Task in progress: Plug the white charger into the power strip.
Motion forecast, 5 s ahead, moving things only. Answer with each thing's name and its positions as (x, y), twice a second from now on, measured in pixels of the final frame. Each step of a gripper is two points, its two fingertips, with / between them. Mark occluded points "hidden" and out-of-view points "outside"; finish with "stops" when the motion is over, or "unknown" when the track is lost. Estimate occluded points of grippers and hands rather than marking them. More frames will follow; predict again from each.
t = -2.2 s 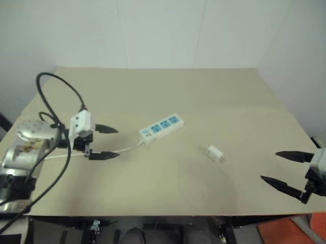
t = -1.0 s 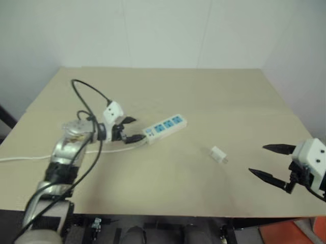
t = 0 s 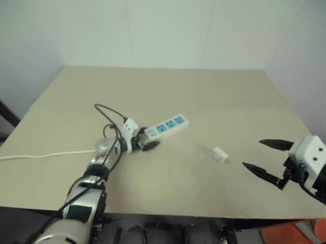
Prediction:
white power strip with blue sockets: (167, 128) (168, 128) (173, 143) (178, 166) (178, 167) (179, 167) (179, 167) (178, 167) (177, 167) stops
white charger: (220, 155) (221, 155) (220, 155) (219, 155) (219, 155) (220, 155) (220, 155) (220, 155) (215, 154) (195, 149) (175, 144)
left gripper: (150, 129)/(160, 142) (153, 128)/(163, 139) (156, 139)/(163, 152) (159, 155)/(162, 174) (160, 156)/(162, 175) (160, 157)/(162, 176) (160, 158)/(162, 177) (160, 158)/(162, 177) (159, 158)/(161, 177) stops
right gripper: (259, 142)/(242, 163) (256, 141)/(239, 162) (253, 140)/(236, 160) (248, 139)/(232, 157) (238, 142)/(224, 156) (228, 144)/(217, 155) (221, 146)/(210, 154) (220, 147)/(208, 155) (214, 147)/(205, 153) (192, 141)/(185, 148) (169, 135)/(165, 142)

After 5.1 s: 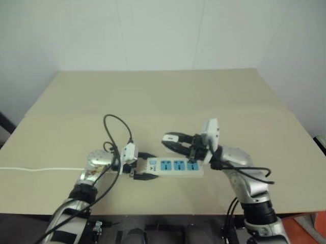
white charger: (171, 143) (166, 149) (164, 154) (163, 154) (162, 153) (162, 154) (162, 156) (162, 157) (162, 158) stops
right gripper: (165, 134)/(161, 141) (161, 141)/(157, 149) (159, 145)/(156, 153) (158, 146)/(155, 153) (157, 145)/(153, 152) (157, 146)/(154, 154) (157, 148)/(154, 156) (157, 149)/(154, 157) (157, 151)/(155, 159) (156, 152)/(154, 161) (157, 152)/(155, 162)

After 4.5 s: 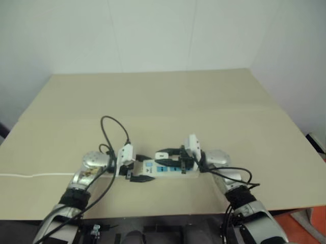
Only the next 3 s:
left gripper: (153, 159)/(155, 178) (153, 159)/(156, 178) (154, 159)/(156, 178) (151, 160)/(155, 182) (148, 158)/(148, 180) (134, 147)/(133, 169) (131, 142)/(132, 164)
right gripper: (156, 152)/(154, 161) (157, 152)/(155, 162) (160, 152)/(158, 163) (161, 148)/(157, 169) (183, 147)/(179, 166) (225, 142)/(216, 161) (248, 143)/(235, 162)

